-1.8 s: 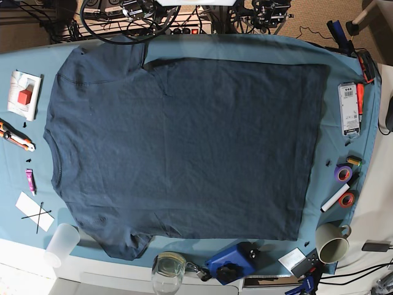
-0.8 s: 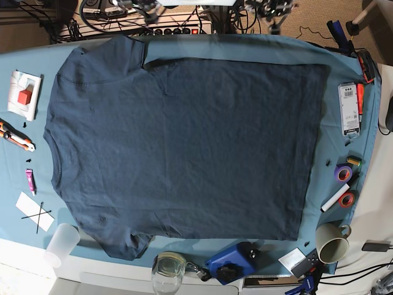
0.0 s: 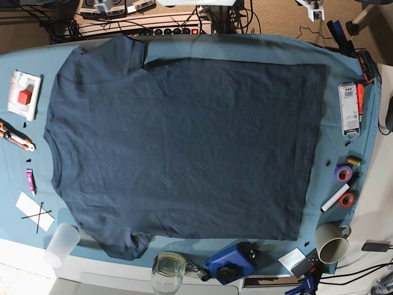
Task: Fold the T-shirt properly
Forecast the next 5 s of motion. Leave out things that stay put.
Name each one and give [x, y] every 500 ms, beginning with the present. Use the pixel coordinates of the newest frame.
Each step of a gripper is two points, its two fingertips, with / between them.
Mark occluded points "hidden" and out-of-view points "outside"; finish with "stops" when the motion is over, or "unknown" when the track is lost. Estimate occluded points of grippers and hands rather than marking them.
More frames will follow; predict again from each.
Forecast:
robot's left gripper: [302, 5]/[302, 5] [316, 29]/[316, 29] [322, 43]/[322, 43] [322, 43]/[322, 43] [322, 43]/[321, 43] [322, 44]/[321, 44] [322, 49]/[321, 49] [322, 49]/[321, 49] [324, 64]/[320, 64] [325, 76]/[318, 78] [325, 86]/[320, 88]
robot's right gripper: outside [99, 5]/[98, 5] [94, 21]/[79, 25] [91, 43]/[77, 43] [93, 46]/[82, 43] [92, 28]/[85, 26] [93, 45]/[86, 43] [102, 55]/[94, 53] [118, 57]/[110, 56] stops

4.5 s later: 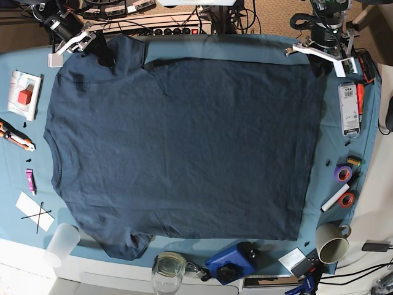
dark blue T-shirt: [181, 146] [181, 146] [181, 146] [181, 146] [181, 146] [181, 146] [180, 146] [182, 130] [183, 122] [183, 126] [181, 136]
robot's left gripper: [325, 76]/[318, 78] [325, 86]/[320, 88] [325, 78]/[318, 82] [340, 77]/[330, 81] [324, 74]/[316, 77] [308, 83]/[300, 86] [307, 84]/[307, 84] [307, 67]/[306, 67] [321, 49]/[321, 49] [325, 69]/[325, 69] [315, 91]/[314, 91]
robot's right gripper: [118, 56]/[110, 55] [119, 56]/[110, 54] [119, 55]/[110, 54] [119, 55]/[110, 54] [119, 55]/[110, 54] [119, 55]/[110, 54] [116, 51]/[115, 51] [106, 32]/[105, 32] [100, 19]/[99, 19] [94, 42]/[93, 42] [78, 71]/[76, 71]

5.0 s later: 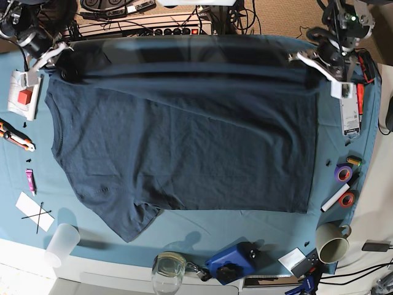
dark blue T-shirt: [181, 136] [183, 133] [183, 134] [182, 143] [180, 152] [177, 158] [177, 161] stops
robot's left gripper: [315, 91]/[314, 91] [345, 74]/[344, 74] [325, 82]/[324, 82] [322, 113]/[321, 113] [316, 135]/[316, 135] [312, 156]/[311, 156] [314, 173]/[314, 173] [314, 171]/[313, 171] [314, 171]/[314, 171] [321, 176]/[309, 176] [322, 182]/[310, 183]
robot's right gripper: [78, 71]/[76, 71] [98, 55]/[97, 55] [90, 55]/[88, 55] [84, 76]/[83, 76] [83, 91]/[82, 91] [92, 119]/[91, 119] [103, 138]/[101, 138] [97, 156]/[95, 156] [97, 159]/[96, 159] [102, 155]/[94, 156] [91, 165]/[83, 166]

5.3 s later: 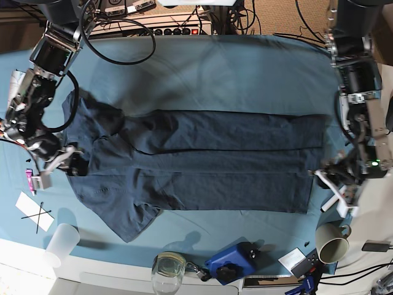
robot's left gripper: [331, 184]/[319, 184] [362, 180]/[350, 179] [363, 146]/[351, 143] outside/[385, 131] [385, 131]/[373, 131] [382, 132]/[370, 132] [368, 133]/[356, 133] [341, 140]/[331, 143] [328, 130]/[320, 134] [305, 136]/[296, 138] [304, 132]/[303, 132]
robot's right gripper: [89, 167]/[81, 168] [53, 158]/[46, 157] [46, 118]/[36, 115] [72, 102]/[64, 98] [78, 104]/[72, 100] [88, 115]/[81, 112] [94, 117]/[86, 115] [94, 117]/[86, 114] [94, 116]/[87, 114] [94, 117]/[87, 114] [90, 114]/[90, 113]

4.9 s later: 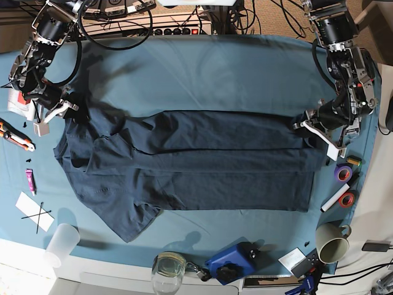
dark blue T-shirt: [179, 162] [182, 148] [185, 134] [186, 124] [186, 119] [186, 116] [186, 114] [186, 112] stops
robot's left gripper: [303, 133]/[302, 134] [310, 125]/[309, 125] [318, 96]/[316, 96] [320, 81]/[319, 81] [330, 81]/[329, 81] [336, 78]/[323, 76] [353, 110]/[337, 106] [334, 120]/[317, 115] [331, 119]/[314, 114] [331, 126]/[315, 120] [330, 125]/[313, 120]
robot's right gripper: [91, 114]/[90, 114] [78, 107]/[77, 107] [70, 91]/[70, 91] [69, 75]/[69, 75] [69, 75]/[68, 75] [71, 78]/[65, 77] [42, 100]/[35, 100] [70, 141]/[58, 142] [88, 160]/[79, 156] [106, 147]/[99, 146] [111, 133]/[110, 133]

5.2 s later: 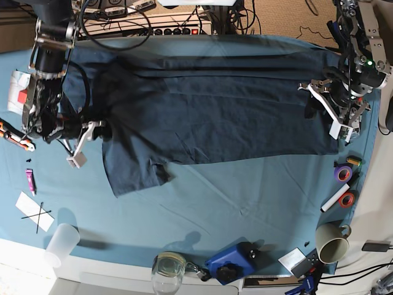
robot's left gripper: [324, 124]/[307, 119] [322, 123]/[306, 119] [322, 123]/[306, 119] [322, 123]/[306, 119] [327, 123]/[310, 119] [336, 147]/[320, 145] [334, 151]/[320, 150] [321, 146]/[315, 146] [316, 145]/[315, 145] [317, 153]/[316, 153] [319, 134]/[318, 134]
robot's right gripper: [114, 126]/[113, 126] [108, 105]/[107, 106] [84, 133]/[76, 136] [97, 154]/[90, 154] [132, 157]/[126, 157] [132, 155]/[126, 154] [132, 153]/[126, 153] [129, 150]/[129, 150] [116, 165]/[116, 165] [111, 165]/[111, 165] [111, 142]/[111, 143]

